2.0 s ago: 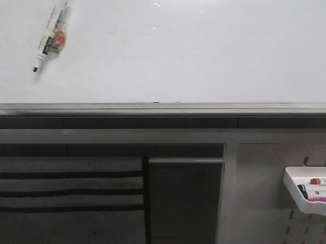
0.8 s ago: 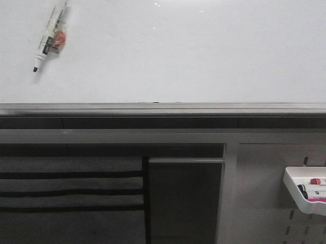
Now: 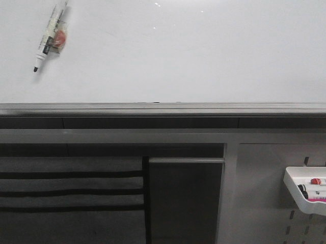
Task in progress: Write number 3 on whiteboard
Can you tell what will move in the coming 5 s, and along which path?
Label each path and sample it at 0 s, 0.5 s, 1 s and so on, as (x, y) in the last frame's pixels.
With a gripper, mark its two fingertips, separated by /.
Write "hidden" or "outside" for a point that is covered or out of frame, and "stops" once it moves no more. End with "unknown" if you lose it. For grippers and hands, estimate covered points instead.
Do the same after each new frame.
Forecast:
white marker with taped red magnet: (52, 35) (52, 35) (52, 35) (52, 35) (52, 35) (52, 35) (52, 35) (52, 35) (46, 26) (29, 7) (20, 4)
left gripper: outside outside outside outside outside outside (52, 60)/(39, 30) (56, 60)/(42, 34) (48, 50)/(35, 37) (28, 31)/(20, 18) (4, 22)/(5, 10)

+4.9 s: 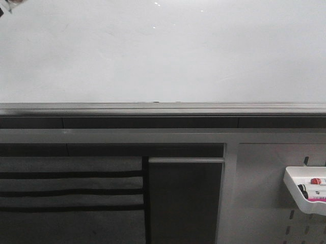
white marker with taped red magnet: (11, 1) (59, 16) (83, 12) (82, 12) (84, 11) (91, 12) (95, 13) (296, 1) (253, 7) (208, 18) (219, 28)
left gripper: (2, 13)/(0, 2) (15, 56)/(24, 42) (37, 53)/(50, 37) (37, 53)/(50, 37) (37, 49)/(51, 33) (36, 32)/(51, 12) (36, 21)/(51, 0) outside outside outside outside
right gripper: outside outside (158, 6)/(143, 0) (138, 5)/(123, 0) (133, 3)/(126, 1) (133, 4)/(137, 3) (133, 4)/(144, 5) outside (266, 0)/(276, 4) (219, 9)/(232, 13) (227, 19)/(241, 23)

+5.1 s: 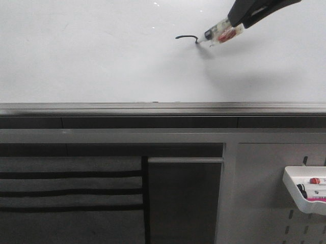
white marker with taped red magnet: (224, 30) (221, 62) (167, 38) (184, 39) (182, 36) (182, 35) (183, 35) (183, 35) (114, 20) (34, 27) (37, 36)
left gripper: outside outside outside outside outside (142, 68)/(142, 36) (143, 69)/(143, 40) (145, 71)/(147, 48) (93, 54)/(91, 38) (30, 57)/(23, 45) (35, 65)/(28, 51)
right gripper: (232, 21)/(246, 24) (228, 53)/(242, 57) (181, 31)/(196, 32) (214, 34)/(226, 29) (213, 32)/(225, 27) (213, 30)/(224, 25) (213, 29)/(224, 24) (213, 29)/(225, 24) (253, 4)/(262, 0) (290, 1)/(301, 0) (292, 3)/(304, 0)

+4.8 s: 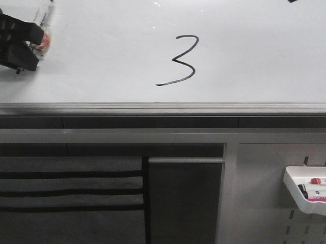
left gripper: (35, 65)/(28, 51) (35, 65)/(28, 51) (24, 30)/(10, 10) outside outside outside outside outside outside outside outside
right gripper: (291, 1)/(302, 0) (294, 7)/(307, 0) outside outside outside outside outside outside outside outside outside

